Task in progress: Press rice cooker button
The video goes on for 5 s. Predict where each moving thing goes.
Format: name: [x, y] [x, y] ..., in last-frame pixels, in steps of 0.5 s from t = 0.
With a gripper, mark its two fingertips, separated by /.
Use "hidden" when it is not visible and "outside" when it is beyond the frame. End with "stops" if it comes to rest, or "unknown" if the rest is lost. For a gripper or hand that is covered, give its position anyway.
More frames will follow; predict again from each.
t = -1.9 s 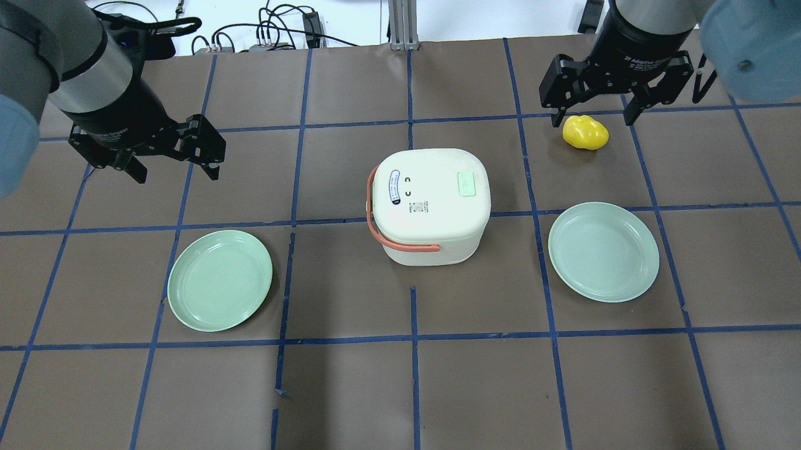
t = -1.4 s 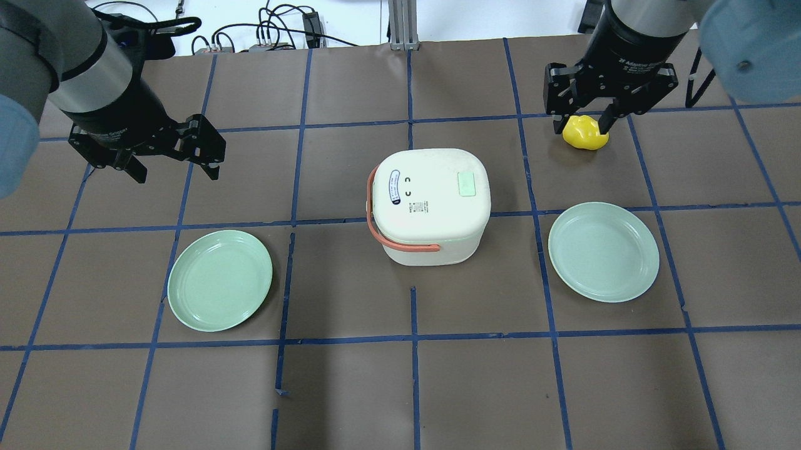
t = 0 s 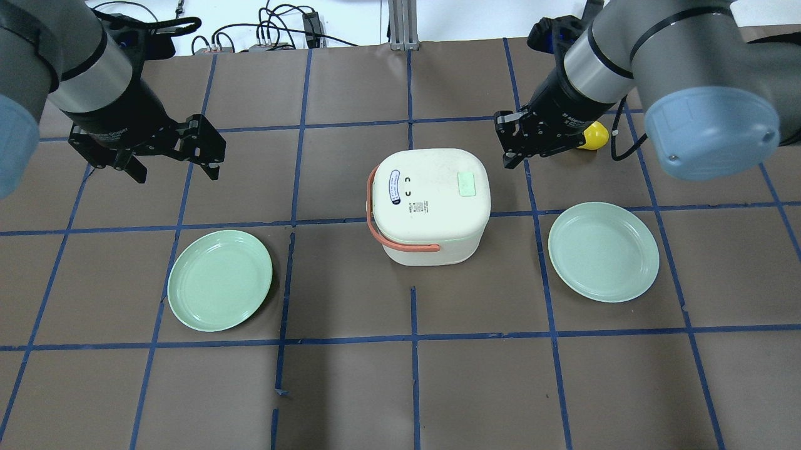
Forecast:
robot's right gripper: [499, 171]/[499, 171] [485, 177]/[485, 177] [477, 165]/[477, 165] [478, 160]/[479, 160] [476, 164]/[477, 164] [466, 164]/[466, 164] [464, 165]/[464, 165] [465, 169]/[465, 169] [466, 173]/[466, 173] stops

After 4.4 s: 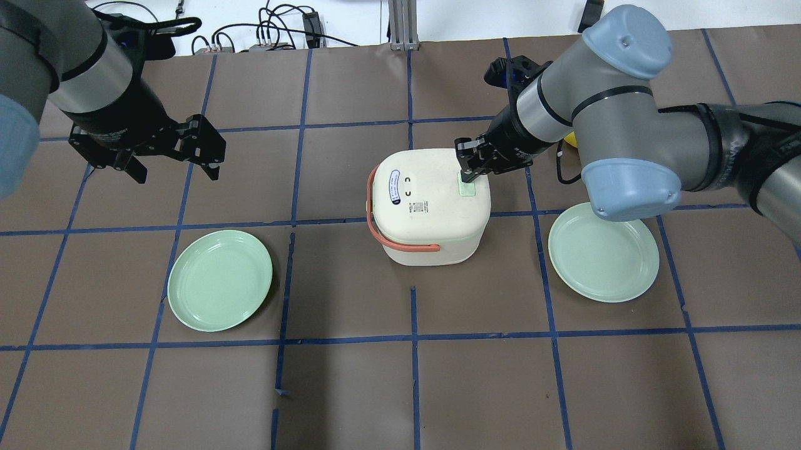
white rice cooker lid: [431, 194] [431, 194] [431, 194] [431, 194] [432, 191] [429, 182] [373, 164] stops
robot's right gripper: [465, 176]/[466, 176] [465, 177]/[465, 177] [464, 177]/[464, 177] [464, 176]/[465, 176] [463, 170]/[478, 172] [473, 154]/[526, 155] [494, 129]/[553, 133] [526, 111]/[592, 118] [540, 98]/[611, 104] [538, 117]/[609, 122] [537, 124]/[608, 129]

